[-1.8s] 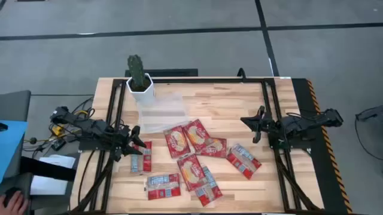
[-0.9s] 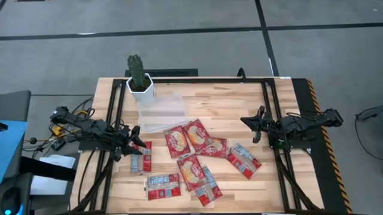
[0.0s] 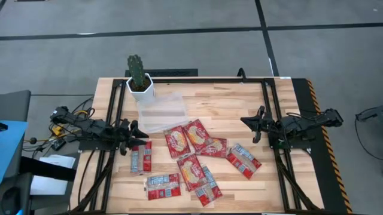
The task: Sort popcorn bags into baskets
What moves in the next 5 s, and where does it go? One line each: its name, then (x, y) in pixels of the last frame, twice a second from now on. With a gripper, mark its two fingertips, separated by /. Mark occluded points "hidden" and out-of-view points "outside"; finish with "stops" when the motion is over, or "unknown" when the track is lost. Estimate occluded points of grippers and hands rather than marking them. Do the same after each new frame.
red popcorn bag: (141, 157) (141, 157) (141, 157) (141, 157) (141, 157) (141, 157) (141, 157) (143, 159) (148, 160) (156, 151) (166, 135)
robot's left gripper: (149, 136)/(146, 142) (149, 127)/(148, 131) (144, 124)/(140, 124) (139, 159)/(144, 160) (127, 154)/(133, 156) (130, 153)/(136, 155) (132, 158)/(141, 159) (133, 159)/(143, 159) (138, 161)/(143, 161) (145, 163)/(145, 163) (159, 159)/(159, 159)

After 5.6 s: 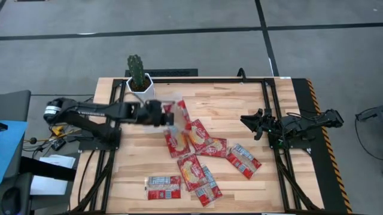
red popcorn bag: (178, 117) (175, 114) stops
red popcorn bag: (177, 142) (177, 142) (177, 142) (177, 143) (177, 143) (177, 143) (177, 143) (178, 143) (185, 142) (187, 141) (174, 127)
robot's left gripper: (171, 118)/(171, 118) (162, 106)/(162, 106) (165, 109)/(165, 109) (172, 112)/(173, 112) (169, 109)/(176, 108) (158, 130)/(165, 129) (162, 146)/(170, 145) (169, 149)/(178, 149) (176, 149)/(178, 149) (180, 151)/(180, 151) (178, 137)/(178, 137)

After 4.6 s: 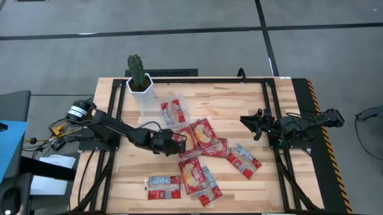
red popcorn bag: (187, 141) (171, 124) (157, 118) (153, 117) (155, 117) stops
robot's left gripper: (181, 150)/(181, 150) (173, 131)/(173, 131) (148, 123)/(148, 123) (149, 122)/(149, 122) (149, 120)/(150, 120) (168, 121)/(172, 120) (184, 139)/(188, 139) (186, 137)/(190, 137) (192, 139)/(196, 139) (194, 139)/(198, 138) (196, 137)/(200, 136)
robot's right gripper: (240, 120)/(241, 117) (240, 120)/(241, 117) (240, 119)/(241, 116) (240, 119)/(241, 116) (240, 119)/(241, 116) (240, 119)/(241, 116) (236, 124)/(237, 123) (232, 125)/(232, 125) (225, 127)/(226, 127) (221, 131)/(222, 131) (213, 134)/(214, 134)

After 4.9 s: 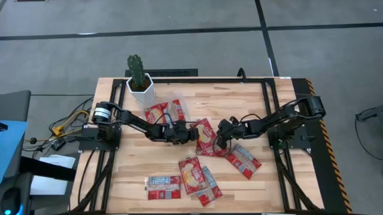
red popcorn bag: (204, 134) (204, 134) (202, 134) (200, 137) (195, 126) (187, 113) (174, 109) (173, 111) (175, 111) stops
robot's left gripper: (196, 137)/(200, 136) (196, 138)/(200, 137) (194, 139)/(198, 137) (196, 140)/(199, 139) (201, 139)/(201, 139) (182, 113)/(182, 113) (173, 112)/(173, 112) (171, 111)/(171, 111) (172, 116)/(177, 116) (165, 114)/(170, 113) (183, 135)/(187, 135)
robot's right gripper: (216, 134)/(216, 133) (212, 134)/(212, 133) (212, 136)/(212, 135) (209, 138)/(209, 137) (215, 127)/(215, 126) (215, 124)/(216, 124) (215, 124)/(215, 123) (215, 124)/(215, 123) (215, 124)/(215, 123) (215, 125)/(215, 124) (222, 147)/(222, 147)

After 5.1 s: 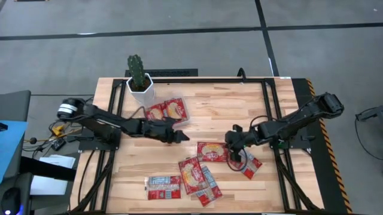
red popcorn bag: (213, 152) (213, 152) (208, 152) (203, 150) (203, 149) (192, 145) (182, 141) (171, 137) (160, 119) (155, 113) (156, 113)
robot's left gripper: (186, 139)/(190, 139) (188, 148)/(193, 149) (187, 149)/(192, 150) (189, 150)/(194, 151) (191, 149)/(192, 149) (194, 149)/(194, 149) (194, 147)/(194, 147) (171, 134)/(171, 134) (153, 113)/(153, 113) (151, 109)/(151, 109) (152, 108)/(152, 108)
robot's right gripper: (224, 148)/(224, 147) (229, 154)/(230, 154) (224, 157)/(224, 156) (219, 155)/(219, 154) (218, 153)/(218, 152) (221, 150)/(221, 149) (223, 144)/(223, 143) (223, 143)/(223, 142) (221, 141)/(222, 140) stops

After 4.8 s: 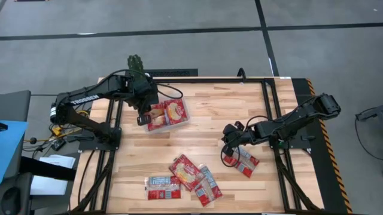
red popcorn bag: (156, 116) (156, 116) (156, 116) (156, 116) (156, 116) (156, 116) (156, 116) (156, 116) (156, 116) (152, 116) (146, 117)
red popcorn bag: (176, 112) (176, 112) (176, 112) (176, 112) (176, 112) (176, 112) (176, 112) (176, 112) (176, 112) (172, 113) (166, 116)
clear plastic basket: (165, 113) (165, 113) (165, 113) (165, 113) (165, 113) (165, 113) (165, 113) (165, 113) (165, 113) (161, 114) (155, 116)
robot's left gripper: (151, 108)/(151, 108) (152, 108)/(152, 108) (153, 105)/(153, 105) (150, 97)/(150, 97) (151, 103)/(151, 103) (157, 112)/(158, 117) (174, 104)/(175, 107) (173, 115)/(173, 115) (177, 117)/(177, 117) (168, 125)/(168, 125) (158, 127)/(158, 127)
robot's right gripper: (221, 140)/(221, 140) (220, 140)/(221, 140) (220, 140)/(220, 140) (220, 140)/(220, 140) (219, 141)/(220, 140) (215, 137)/(217, 134) (215, 132)/(217, 129) (215, 132)/(217, 129) (215, 132)/(217, 129) (215, 132)/(217, 129) (206, 127)/(207, 124)

